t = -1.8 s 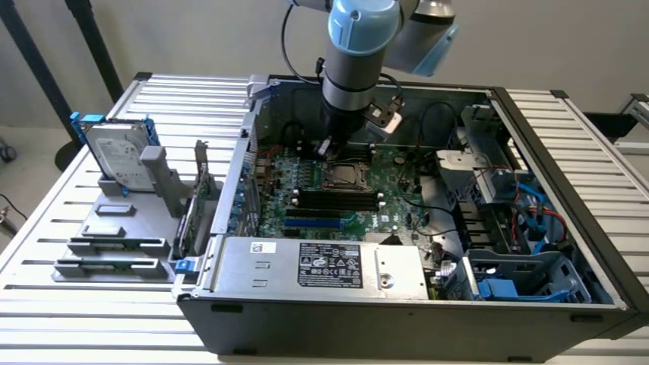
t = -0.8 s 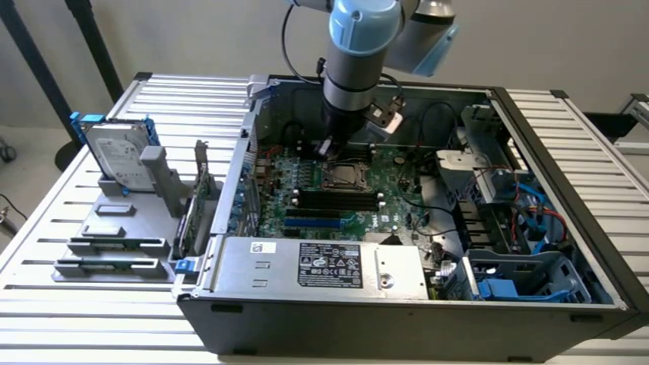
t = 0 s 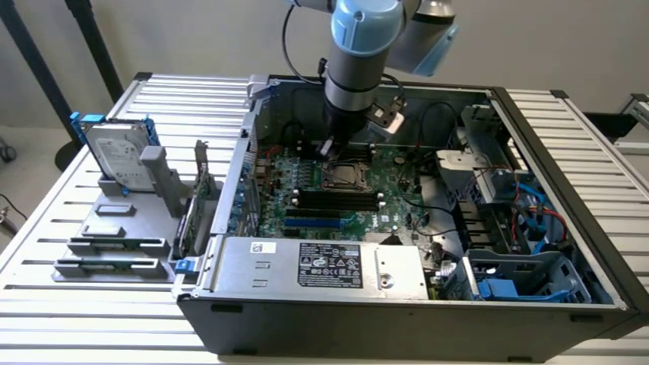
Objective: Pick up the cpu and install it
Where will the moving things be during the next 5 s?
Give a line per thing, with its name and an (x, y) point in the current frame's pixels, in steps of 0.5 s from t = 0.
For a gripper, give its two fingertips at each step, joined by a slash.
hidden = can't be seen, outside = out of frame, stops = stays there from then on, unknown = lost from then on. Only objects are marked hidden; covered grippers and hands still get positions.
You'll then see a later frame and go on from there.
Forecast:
gripper: (336, 157)/(336, 157) (336, 158)/(336, 158) (337, 159)/(337, 158) (338, 159)/(338, 159) (340, 159)/(340, 159) (342, 160)/(342, 160) (344, 160)/(344, 160) (347, 160)/(347, 160) stops

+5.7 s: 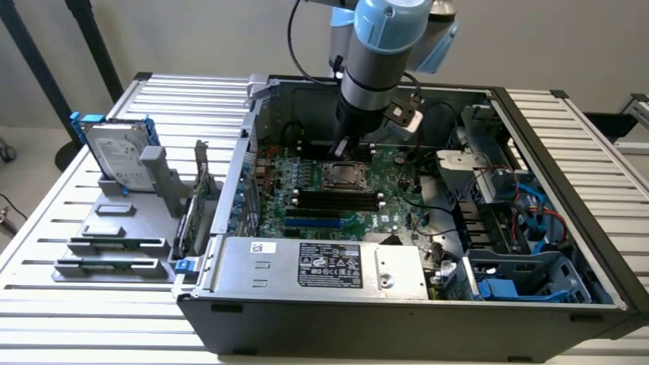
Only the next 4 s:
gripper: (346, 157)/(346, 157) (342, 156)/(342, 156) (339, 159)/(339, 159) (336, 162)/(337, 162) (335, 164)/(335, 163) (334, 164)/(334, 164) (333, 166)/(333, 166) stops

